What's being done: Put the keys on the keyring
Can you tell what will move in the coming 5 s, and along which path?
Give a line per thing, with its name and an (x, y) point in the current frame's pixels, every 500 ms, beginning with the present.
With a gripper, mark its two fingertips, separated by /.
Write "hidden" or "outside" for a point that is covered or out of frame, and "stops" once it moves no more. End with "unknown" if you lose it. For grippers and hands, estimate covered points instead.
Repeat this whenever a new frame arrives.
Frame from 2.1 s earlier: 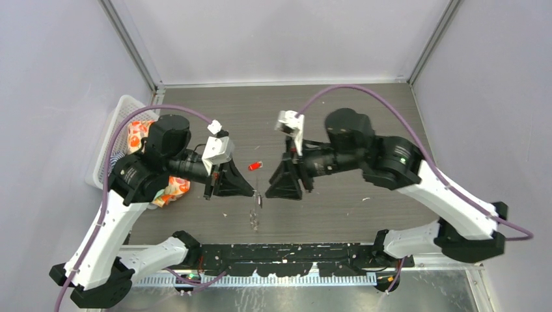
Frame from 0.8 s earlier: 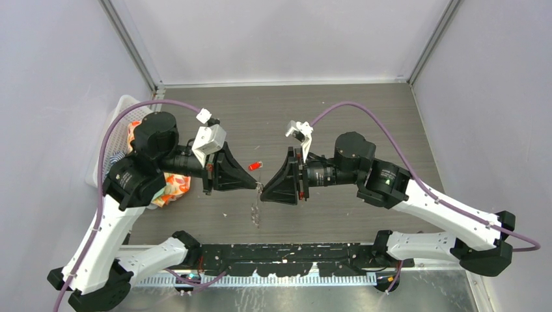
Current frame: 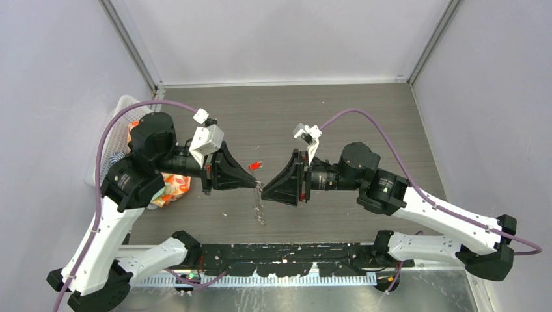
large metal keyring plate with small rings: (259, 199) (253, 204) (253, 205) (253, 205) (253, 200) (254, 187) (255, 174) (261, 166) (273, 168) (284, 166) (271, 154)
robot's left gripper: (255, 183)/(255, 184) (255, 183)/(255, 183) (255, 183)/(255, 184) (254, 184)/(254, 185) (254, 184)/(254, 185) (255, 168)/(255, 168) (251, 153)/(251, 154) (250, 151)/(251, 152) (246, 135)/(258, 167) (234, 152)/(243, 190) (248, 166)/(249, 190)
robot's right gripper: (262, 195)/(263, 189) (263, 191)/(263, 191) (267, 190)/(267, 190) (262, 192)/(262, 192) (264, 195)/(264, 195) (277, 196)/(286, 170) (241, 210)/(264, 184) (244, 173)/(259, 166) (267, 161)/(274, 158) (284, 150)/(289, 150) (273, 136)/(276, 139)

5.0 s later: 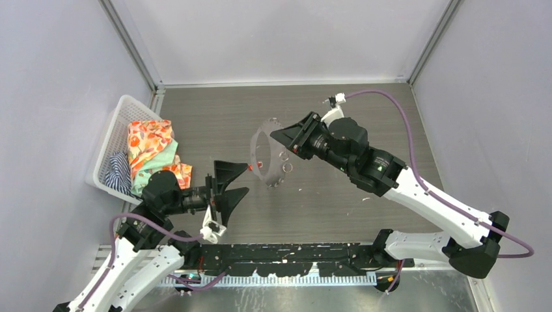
large metal keyring plate with small rings: (269, 153) (257, 153) (256, 153) (256, 165) (256, 176) (255, 187) (254, 195) (243, 190) (249, 193) stops
robot's left gripper: (248, 166)/(249, 189) (257, 162)/(257, 172) (256, 168)/(256, 169) (248, 172)/(248, 173) (254, 180)/(254, 181) (255, 180)/(255, 180) (247, 158)/(250, 185) (243, 168)/(244, 186) (242, 170)/(243, 177) stops
robot's right gripper: (272, 135)/(276, 138) (263, 133)/(265, 137) (265, 138)/(267, 142) (278, 150)/(296, 143) (278, 186)/(281, 159) (264, 198)/(263, 183) (262, 193)/(262, 193) (252, 185)/(252, 184) (250, 188)/(251, 187) stops

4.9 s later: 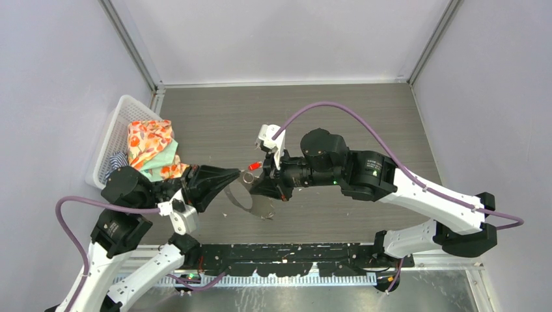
large metal keyring plate with small rings: (248, 194) (251, 196) (251, 195) (251, 192) (252, 189) (247, 189) (247, 204) (260, 209) (258, 206) (247, 219) (253, 218)
robot's left gripper: (239, 169)/(240, 173) (243, 171)/(243, 178) (243, 172)/(243, 176) (241, 168)/(242, 169) (242, 167)/(242, 168) (252, 183)/(252, 184) (251, 193)/(251, 194) (250, 194)/(250, 194) (250, 195)/(250, 196) (250, 195)/(250, 196) (249, 193)/(247, 205)
robot's right gripper: (251, 189)/(252, 189) (252, 191)/(253, 191) (253, 191)/(253, 191) (252, 189)/(252, 188) (251, 191)/(254, 185) (256, 199)/(263, 175) (263, 204)/(265, 186) (254, 202)/(255, 189) (252, 201)/(253, 190) (251, 200)/(251, 200) (255, 199)/(255, 199)

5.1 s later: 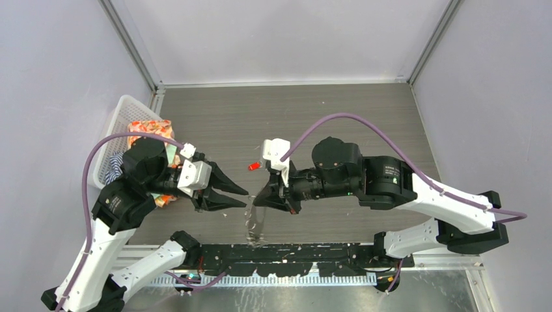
large metal keyring plate with small rings: (254, 217) (260, 215) (252, 220) (244, 225) (239, 227) (234, 230) (236, 219) (239, 205) (242, 191) (251, 172) (251, 177)
robot's left gripper: (249, 194)/(247, 203) (250, 196)/(248, 205) (248, 202)/(248, 203) (240, 211)/(240, 212) (232, 219)/(232, 220) (229, 220)/(229, 221) (237, 208)/(237, 209) (247, 192)/(247, 193) (246, 173)/(246, 174) (243, 164)/(244, 165) (242, 163)/(242, 163)
robot's right gripper: (255, 201)/(255, 201) (252, 205)/(252, 205) (251, 207)/(251, 204) (283, 216)/(283, 189) (269, 223)/(266, 196) (264, 223)/(260, 199) (256, 215)/(253, 194) (257, 205)/(257, 180) (249, 203)/(261, 171) (238, 193)/(253, 168) (254, 175)/(255, 174)

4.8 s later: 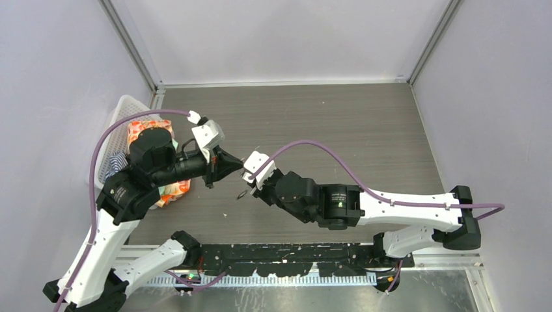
large metal keyring plate with small rings: (251, 178) (250, 176) (242, 183) (233, 191) (247, 210) (243, 210) (239, 210) (239, 215) (246, 204) (238, 211) (242, 214)
robot's left gripper: (242, 163)/(242, 164) (242, 163)/(242, 163) (241, 161)/(241, 162) (241, 174)/(241, 174) (234, 192)/(234, 192) (230, 204)/(230, 204) (233, 204)/(233, 205) (234, 200)/(234, 200) stops
robot's right gripper: (250, 177)/(252, 174) (256, 175)/(257, 174) (255, 173)/(256, 172) (243, 188)/(266, 161) (254, 186)/(276, 158) (255, 186)/(274, 163) (232, 198)/(245, 170) (252, 214)/(256, 187) (245, 209)/(246, 185) (241, 206)/(241, 191) (240, 201)/(240, 194)

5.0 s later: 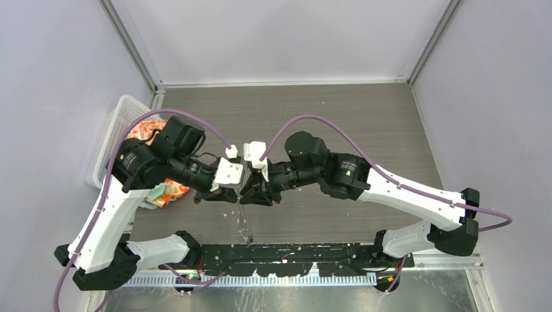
large metal keyring plate with small rings: (242, 214) (248, 203) (248, 203) (247, 204) (250, 212) (254, 220) (258, 227) (245, 224) (247, 222) (239, 221) (242, 225)
robot's left gripper: (236, 201)/(236, 201) (237, 194)/(233, 210) (222, 203)/(221, 215) (234, 187)/(234, 201) (239, 188)/(238, 206) (240, 207)/(240, 209) (237, 215)/(237, 216) (242, 192)/(240, 205) (239, 194)/(237, 205) (231, 186)/(231, 214) (231, 200)/(230, 212)
robot's right gripper: (240, 201)/(240, 194) (242, 196)/(242, 196) (250, 188)/(250, 188) (249, 195)/(249, 195) (246, 203)/(246, 203) (245, 203)/(245, 203) (242, 210)/(242, 210) (241, 218)/(241, 218) (241, 211)/(241, 211) stops

